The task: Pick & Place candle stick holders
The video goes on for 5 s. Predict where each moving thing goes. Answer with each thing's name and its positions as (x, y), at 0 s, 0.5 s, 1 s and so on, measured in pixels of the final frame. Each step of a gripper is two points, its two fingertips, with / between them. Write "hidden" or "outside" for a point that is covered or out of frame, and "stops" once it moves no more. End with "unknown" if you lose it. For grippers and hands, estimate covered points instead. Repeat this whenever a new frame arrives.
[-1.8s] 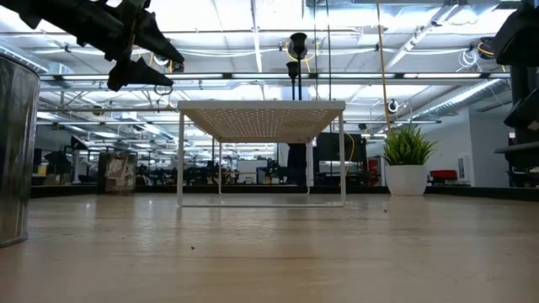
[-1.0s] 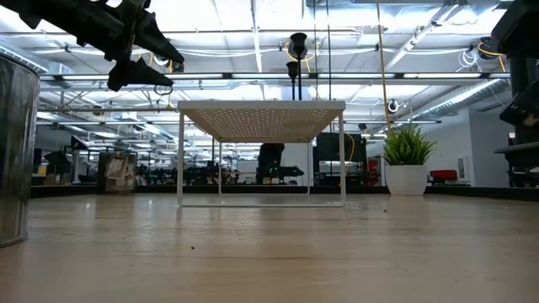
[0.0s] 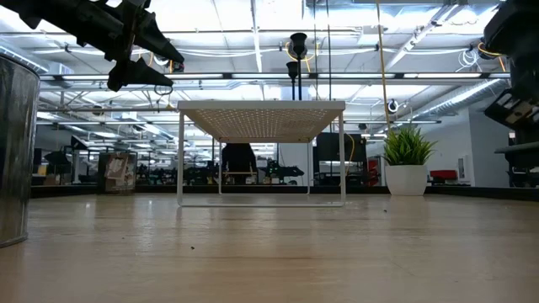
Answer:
tall black candlestick holder: hidden hidden (353, 35) (302, 35) (304, 42) (307, 48) stops
robot's left gripper: (175, 83)/(185, 60) (175, 83)/(185, 60) (175, 84)/(183, 63) (163, 62)/(161, 43) (144, 61)/(139, 42) (144, 60)/(138, 42) (142, 64)/(136, 47) stops
robot's right gripper: outside (465, 47)/(464, 48) (337, 2)/(337, 3) (298, 36)/(298, 36) (306, 62)/(306, 63) (302, 63)/(302, 64) (301, 67)/(301, 68) (298, 65)/(299, 66) (299, 65)/(299, 66) (299, 67)/(300, 68) (295, 64)/(301, 70)

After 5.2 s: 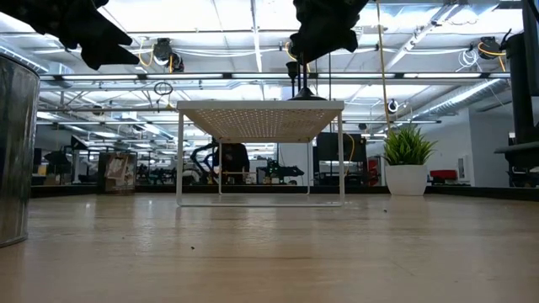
robot's left gripper: (141, 62)/(134, 44) (141, 62)/(133, 44) (142, 61)/(138, 37) (153, 32)/(151, 0) (141, 68)/(156, 52) (144, 79)/(159, 71) (134, 106)/(156, 105) (117, 130)/(143, 134) (113, 144)/(138, 147) (108, 154)/(136, 158) (108, 156)/(137, 161)
robot's right gripper: (294, 61)/(301, 69) (304, 49)/(310, 59) (348, 58)/(351, 64) (370, 43)/(370, 43) (368, 47)/(368, 47) (381, 48)/(381, 49) (401, 31)/(401, 31) (407, 25)/(407, 25) stops

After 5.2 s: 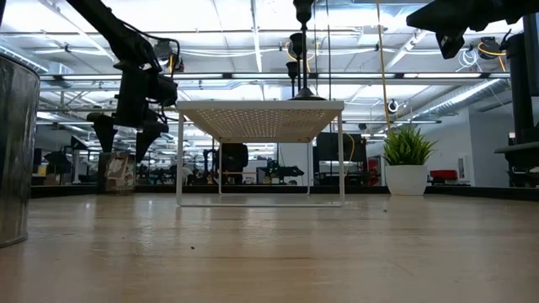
glass candle holder with torn label: (117, 173) (117, 173) (118, 173) (124, 173) (128, 173) (129, 173) (135, 171) (153, 116) (190, 90) (224, 81) (233, 95)
robot's left gripper: (106, 158)/(136, 163) (100, 169)/(132, 173) (97, 169)/(130, 175) (109, 171)/(141, 175) (112, 171)/(140, 174) (113, 171)/(141, 174) (118, 171)/(145, 173) (138, 127)/(164, 119) (188, 64)/(210, 49) (212, 88)/(234, 78) (221, 104)/(244, 96)

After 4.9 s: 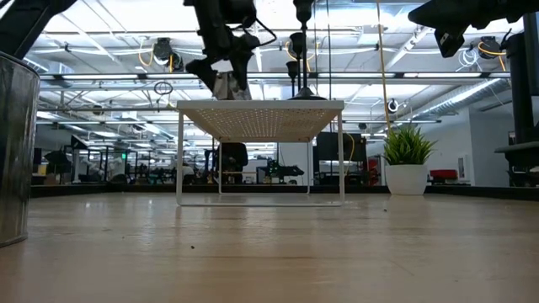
glass candle holder with torn label: (232, 92) (237, 99) (237, 100) (237, 104) (239, 106) stops
robot's left gripper: (220, 100)/(243, 91) (229, 108)/(252, 99) (227, 108)/(250, 100) (224, 108)/(249, 100) (227, 108)/(252, 99) (226, 105)/(251, 96) (223, 97)/(249, 86) (203, 61)/(227, 44) (168, 4)/outside outside outside

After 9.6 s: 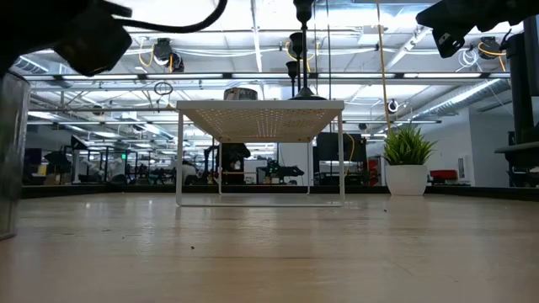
glass candle holder with torn label: (10, 154) (12, 153) (16, 144) (31, 86) (110, 23) (186, 26) (222, 64) (230, 81) (231, 88) (233, 90) (234, 91)
robot's left gripper: outside outside outside outside (81, 26)/outside (178, 41)/(204, 11) (209, 75)/(229, 64) (216, 92)/(234, 86) (219, 96)/(238, 90) stops

